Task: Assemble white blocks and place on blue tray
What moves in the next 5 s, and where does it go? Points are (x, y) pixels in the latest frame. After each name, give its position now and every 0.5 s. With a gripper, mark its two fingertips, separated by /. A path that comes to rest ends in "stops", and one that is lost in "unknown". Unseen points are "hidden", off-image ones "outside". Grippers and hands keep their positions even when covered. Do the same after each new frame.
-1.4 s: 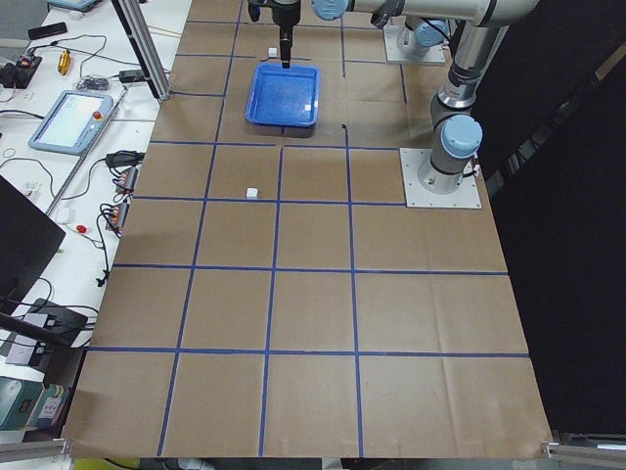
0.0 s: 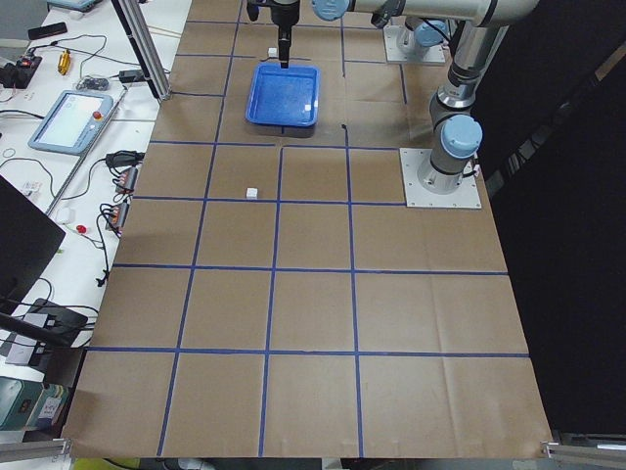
robot's left gripper: (285, 68)/(286, 48) (284, 72)/(287, 51) (278, 80)/(289, 61) (271, 96)/(291, 80) (257, 128)/(283, 116) (238, 153)/(267, 148) (233, 174)/(260, 173) (238, 187)/(264, 185) (240, 192)/(265, 191) (242, 194)/(265, 194) (247, 194)/(257, 193)
robot's right gripper: outside outside outside outside (279, 7)/(257, 8) (273, 29)/(252, 29) (279, 47)/(259, 46) (284, 51)/(264, 50) (286, 53)/(266, 52) (286, 54)/(267, 54) (285, 56)/(270, 56)

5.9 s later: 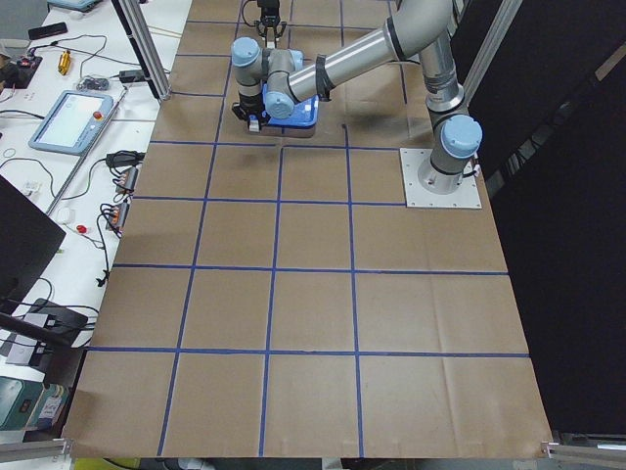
small white block: (253, 124) (266, 113) (279, 101) (286, 97) stops
small white block: (270, 45) hidden hidden hidden hidden hidden hidden hidden hidden (289, 88) (291, 90)
robot's left gripper: (252, 128)/(261, 129) (272, 101)/(281, 101) (283, 98)/(292, 98) (283, 101)/(291, 101) (284, 101)/(293, 100) (278, 95)/(298, 93) (285, 79)/(306, 76) (295, 71)/(317, 63) (295, 66)/(313, 52) (293, 69)/(302, 51) (296, 70)/(300, 51)
robot's right gripper: (277, 50)/(269, 50) (272, 36)/(264, 36) (275, 33)/(267, 33) (279, 36)/(271, 35) (280, 37)/(272, 36) (281, 40)/(273, 40) (287, 53)/(279, 53) (292, 72)/(283, 71) (294, 86)/(285, 84) (295, 92)/(287, 91) (296, 94)/(288, 93)

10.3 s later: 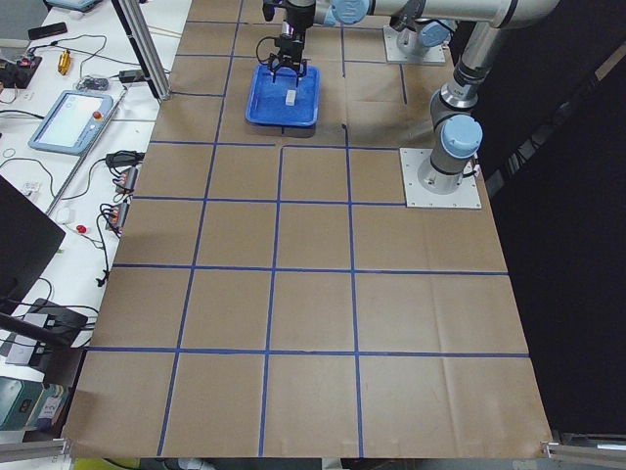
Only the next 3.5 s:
robot's right gripper: (297, 89)/(276, 86) (297, 81)/(276, 77) (295, 58)/(277, 51) (290, 37)/(280, 26) (291, 15)/(288, 2) outside outside outside

